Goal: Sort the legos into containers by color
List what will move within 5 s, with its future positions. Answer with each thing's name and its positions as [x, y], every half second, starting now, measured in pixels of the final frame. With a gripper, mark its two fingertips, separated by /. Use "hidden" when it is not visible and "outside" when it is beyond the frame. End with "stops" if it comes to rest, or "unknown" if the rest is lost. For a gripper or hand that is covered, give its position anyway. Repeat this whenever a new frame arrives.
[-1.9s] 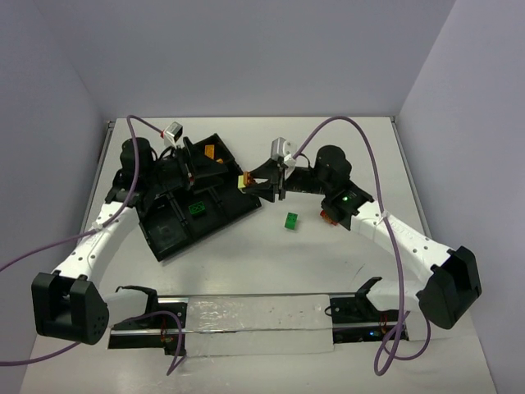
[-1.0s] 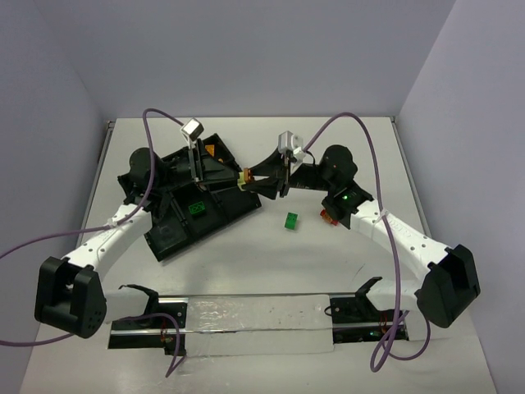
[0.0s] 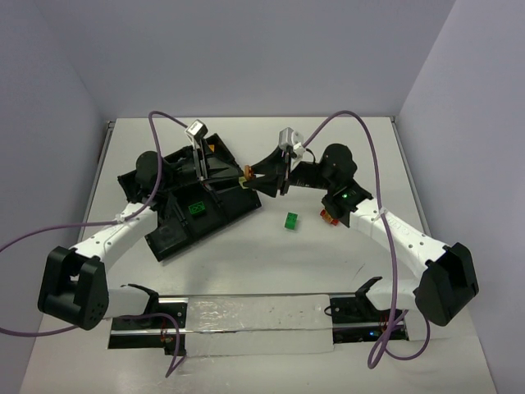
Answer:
lime green square lego brick: [243, 179] [244, 176] [244, 176] [243, 176] [242, 175] [242, 174] [228, 169] [211, 165] [190, 153] [178, 152] [168, 153]
brown flat lego brick: [248, 172] [249, 171] [249, 171] [249, 171] [248, 170] [248, 169] [253, 166] [257, 164] [265, 160] [263, 157] [262, 156]
robot's left gripper: [247, 180]/[243, 172] [242, 178]/[239, 170] [244, 178]/[238, 166] [245, 179]/[239, 169] [248, 181]/[243, 172] [248, 176]/[245, 172] [230, 170]/[228, 166] [213, 166]/[213, 161] [189, 158]/[194, 153] [175, 163]/[182, 158] [166, 153]/[173, 149]
robot's right gripper: [243, 182]/[244, 171] [244, 180]/[246, 168] [244, 181]/[245, 168] [243, 181]/[245, 169] [242, 179]/[244, 167] [243, 178]/[244, 166] [247, 176]/[249, 164] [250, 173]/[252, 162] [261, 167]/[267, 159] [262, 165]/[270, 159] [257, 164]/[265, 159]

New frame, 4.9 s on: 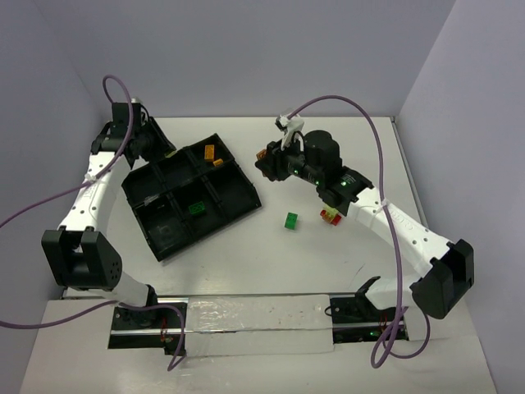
lime green square lego brick: [169, 152] [170, 160] [173, 166] [172, 169] [171, 172] stops
brown flat lego brick: [262, 155] [259, 154] [246, 151] [234, 166] [233, 179] [233, 192] [235, 199] stops
robot's left gripper: [167, 153]/[174, 148] [166, 161]/[173, 157] [170, 166]/[177, 162] [169, 172]/[176, 168] [164, 175]/[182, 165] [157, 154]/[177, 142] [156, 154]/[176, 142] [154, 158]/[173, 146] [156, 165]/[176, 153] [152, 165]/[172, 153] [154, 172]/[174, 161]
robot's right gripper: [256, 163]/[264, 158] [256, 161]/[265, 156] [243, 157]/[251, 153] [227, 172]/[234, 167] [226, 179]/[233, 174] [227, 183]/[234, 177] [226, 178]/[237, 171] [271, 183]/[287, 182] [286, 205]/[300, 208] [281, 212]/[297, 217] [279, 220]/[298, 226]

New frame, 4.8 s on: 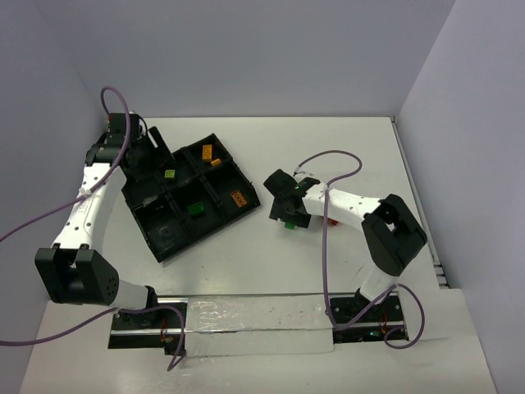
dark green lego brick: [291, 221] [290, 221] [278, 207] [251, 181] [240, 178] [242, 182] [245, 187] [250, 192] stops
lime green square lego brick: hidden hidden hidden [245, 183] [232, 179] [234, 182] [238, 188] [242, 193] stops
robot's left gripper: [154, 172]/[174, 160] [154, 172]/[174, 161] [160, 170]/[180, 158] [203, 164]/[215, 160] [202, 170]/[212, 172] [190, 164]/[210, 166] [172, 175]/[197, 170] [200, 175]/[221, 187] [224, 186]/[241, 202] [232, 193]/[249, 209] [233, 189]/[249, 203]
robot's right gripper: [279, 219]/[299, 224] [283, 221]/[296, 224] [279, 211]/[288, 213] [238, 182]/[246, 183] [235, 180]/[240, 183] [239, 181]/[243, 185] [246, 186]/[251, 190] [250, 192]/[254, 196] stops

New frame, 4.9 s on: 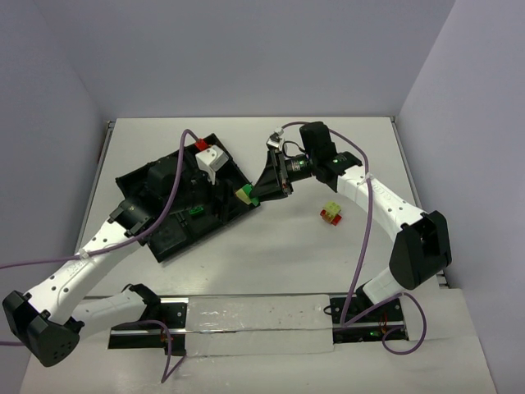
dark green lego brick: [251, 195] [251, 194] [251, 194] [251, 192] [255, 193] [258, 194] [260, 197] [259, 196] [258, 195] [258, 195] [222, 194]
lime green square lego brick: [244, 195] [244, 194] [243, 194] [234, 198] [209, 190] [191, 181] [180, 168] [173, 165] [175, 168] [176, 169] [181, 170]
robot's left gripper: [232, 190]/[249, 205] [238, 192]/[248, 201] [241, 196]/[246, 201] [234, 198]/[239, 203] [205, 190]/[213, 193] [190, 177]/[197, 176] [179, 167]/[187, 164] [170, 165]/[177, 162] [172, 169]/[179, 166] [170, 169]/[182, 164] [161, 157]/[179, 149]
robot's right gripper: [250, 195]/[253, 199] [250, 195]/[253, 199] [250, 195]/[253, 199] [249, 193]/[252, 198] [255, 190]/[258, 195] [257, 194]/[261, 199] [258, 197]/[263, 201] [257, 198]/[263, 201] [256, 196]/[262, 199] [255, 197]/[261, 200] [224, 197]/[232, 198]

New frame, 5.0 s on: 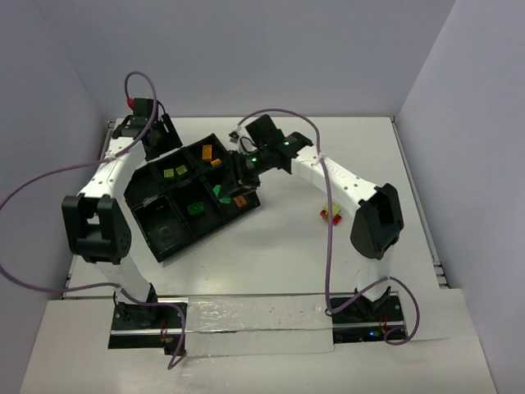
dark green lego brick: [222, 194] [204, 195] [202, 198] [195, 205] stops
lime, brown and red lego stack: [331, 214] hidden hidden hidden [331, 214] [329, 215] [320, 220] [312, 227] [312, 227] [307, 227] [306, 228]
dark green lego brick: [195, 209] [195, 209] [195, 209] [202, 219] stops
robot's left gripper: [159, 155]/[178, 146] [131, 145]/[154, 129] [132, 153]/[155, 136] [131, 153]/[155, 136] [132, 153]/[156, 137] [134, 156]/[158, 141] [136, 156]/[160, 141] [138, 156]/[162, 142] stops
robot's right gripper: [220, 196]/[227, 197] [201, 199]/[210, 199] [195, 201]/[208, 201] [203, 187]/[222, 186] [338, 184]/[357, 197] [324, 194]/[346, 203] [301, 208]/[323, 213] [297, 217]/[320, 220] [300, 220]/[322, 221] [296, 223]/[313, 223] [299, 223]/[312, 223]

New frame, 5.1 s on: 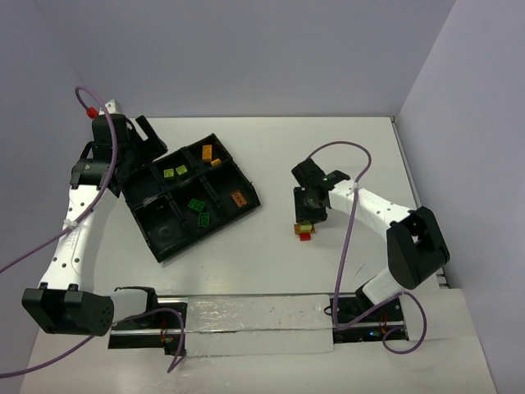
lime, brown and red lego stack: [305, 228] [305, 228] [287, 209] [273, 190] [272, 186] stops
robot's left gripper: [141, 159]/[164, 145] [141, 159]/[164, 145] [151, 158]/[173, 147] [222, 180]/[235, 175] [238, 185]/[251, 177] [249, 192]/[262, 185] [256, 188]/[264, 183] [257, 186]/[265, 181] [260, 183]/[266, 180] [263, 183]/[266, 181] [265, 182]/[266, 181]
robot's right gripper: [300, 223]/[311, 223] [300, 224]/[311, 223] [286, 205]/[296, 205] [273, 182]/[282, 183] stops

